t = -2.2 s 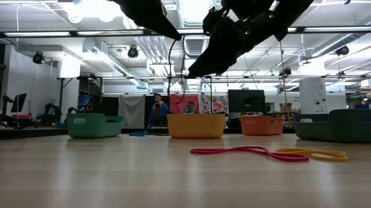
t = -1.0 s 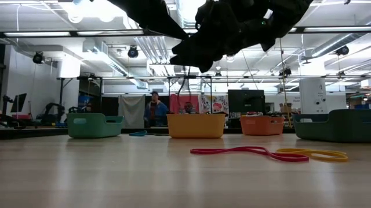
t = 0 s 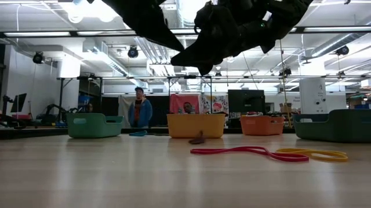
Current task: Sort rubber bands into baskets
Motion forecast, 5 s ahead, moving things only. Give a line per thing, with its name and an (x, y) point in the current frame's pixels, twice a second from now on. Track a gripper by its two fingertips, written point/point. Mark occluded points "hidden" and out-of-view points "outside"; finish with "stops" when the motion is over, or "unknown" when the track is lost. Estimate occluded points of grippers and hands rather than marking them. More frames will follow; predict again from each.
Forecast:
robot's left gripper: (182, 49)/(181, 48) (164, 64)/(163, 64) (165, 68)/(163, 67) (158, 60)/(157, 57) (156, 60)/(155, 57) (156, 60)/(155, 58) (154, 58)/(154, 57) (151, 61)/(152, 61) (149, 66)/(150, 65) (150, 65)/(150, 65) (152, 62)/(150, 59)
robot's right gripper: (173, 62)/(173, 62) (196, 107)/(196, 107) (203, 134)/(198, 134) (200, 152)/(197, 150) (195, 135)/(195, 135) (186, 72)/(186, 72) (192, 104)/(192, 104) (190, 106)/(192, 106) (199, 87)/(200, 91) (247, 90)/(244, 95) (281, 93)/(278, 97)

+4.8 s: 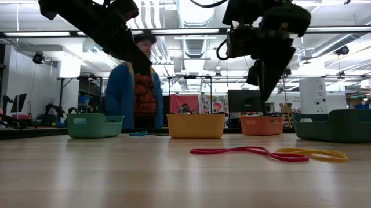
red rubber band: (251, 153) (251, 153) (251, 153) (251, 153) (251, 153) (251, 153) (250, 153) (235, 143) (171, 101) (117, 99) (102, 111)
robot's left gripper: (150, 65)/(150, 65) (165, 60)/(162, 55) (188, 76)/(186, 71) (226, 114)/(227, 114) (236, 132)/(237, 132) (238, 147)/(239, 150) (238, 153)/(238, 153) (232, 138)/(232, 138) (184, 78)/(184, 78) (120, 88)/(120, 88) (108, 102)/(108, 102)
robot's right gripper: (266, 92)/(264, 97) (299, 79)/(295, 83) (279, 50)/(276, 53) (291, 48)/(287, 52) (301, 48)/(296, 53) (297, 56)/(293, 59) (299, 63)/(295, 66) (296, 63)/(292, 66) (281, 57)/(278, 59) (271, 51)/(268, 53) (269, 51)/(266, 53)

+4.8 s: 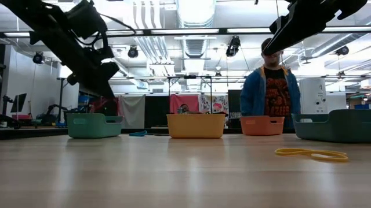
red rubber band: (106, 108) (97, 114) hidden hidden hidden hidden hidden hidden hidden hidden hidden
blue rubber band: (138, 133) (138, 133) (138, 133) (138, 133) (138, 133) (138, 133) (138, 133) (138, 133) (139, 134) (140, 134) (149, 109)
robot's left gripper: (113, 98)/(113, 98) (100, 107)/(100, 107) (98, 110)/(102, 112) (122, 94)/(126, 94) (142, 100)/(143, 100) (143, 125)/(144, 126) (140, 133)/(141, 136) (140, 128)/(141, 130) (144, 131)/(145, 133) (144, 135)/(145, 135) (150, 111)/(150, 111)
robot's right gripper: (269, 51)/(266, 53) (267, 49)/(264, 51) (266, 49)/(264, 51) (253, 52)/(253, 53) (245, 63)/(246, 64) (244, 68)/(246, 68) (244, 68)/(246, 68) (244, 68)/(246, 68) (245, 69)/(247, 69) (247, 71)/(248, 71) (248, 74)/(249, 73)

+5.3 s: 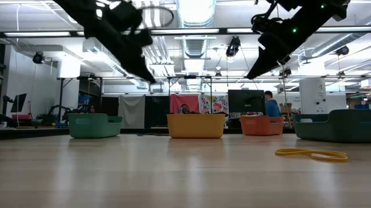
blue rubber band: (154, 94) (169, 54) (190, 53) (195, 56) (196, 55) (218, 64) (282, 84) (315, 102) hidden hidden hidden
robot's left gripper: (154, 83)/(154, 83) (167, 42)/(167, 42) (185, 42)/(185, 42) (192, 42)/(192, 42) (193, 39)/(193, 39) (186, 50)/(186, 44) (182, 51)/(181, 44) (181, 54)/(180, 47) (180, 56)/(179, 49) (158, 79)/(156, 76) (147, 91)/(148, 90)
robot's right gripper: (249, 78)/(250, 77) (226, 50)/(227, 51) (214, 44)/(214, 46) (194, 54)/(195, 57) (190, 56)/(190, 57) (210, 67)/(210, 67) (285, 84)/(285, 84) (316, 102)/(316, 102) (302, 105)/(305, 103) (227, 75)/(227, 76) (228, 79)/(227, 79)

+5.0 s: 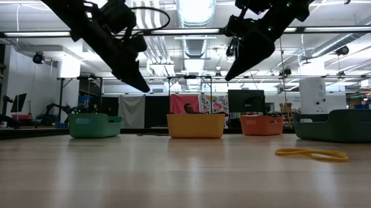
black rubber band: (154, 135) (154, 135) (154, 135) (154, 135) (154, 135) (154, 135) (154, 135) (153, 135) (152, 134) (147, 112) (155, 100)
robot's left gripper: (147, 91)/(148, 90) (147, 101)/(149, 101) (143, 122)/(144, 124) (142, 125)/(143, 127) (142, 130)/(143, 133) (143, 132)/(143, 132) (144, 125)/(146, 125) (141, 134)/(146, 135) (144, 136)/(144, 136) (147, 104)/(147, 104) (154, 67)/(154, 67)
robot's right gripper: (228, 79)/(227, 79) (222, 79)/(223, 78) (233, 92)/(233, 92) (229, 89)/(230, 90) (227, 88)/(228, 88) (226, 87)/(227, 87) (226, 87)/(227, 87) (226, 87)/(227, 87) (226, 87)/(227, 87) (226, 89)/(227, 89) (213, 75)/(216, 76)

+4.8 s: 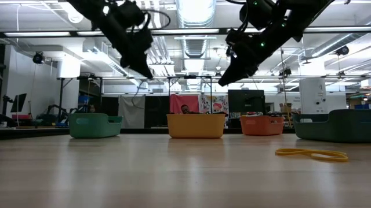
black rubber band: (143, 95) (160, 111) (159, 132) (159, 136) (159, 136) (159, 136) (158, 126) (154, 132) (152, 136) stops
robot's left gripper: (151, 79)/(151, 79) (162, 52)/(162, 52) (155, 70)/(155, 70) (153, 114)/(153, 116) (151, 132)/(150, 134) (150, 140)/(150, 141) (151, 123)/(151, 123) (156, 86)/(156, 86) (155, 78)/(155, 78) (150, 119)/(148, 120) (149, 138)/(148, 140)
robot's right gripper: (220, 84)/(222, 85) (197, 53)/(199, 57) (205, 70)/(206, 76) (212, 80)/(213, 86) (213, 81)/(214, 86) (212, 81)/(214, 86) (212, 81)/(214, 86) (212, 80)/(213, 85) (209, 76)/(211, 82) (212, 81)/(213, 86) (212, 81)/(213, 86)

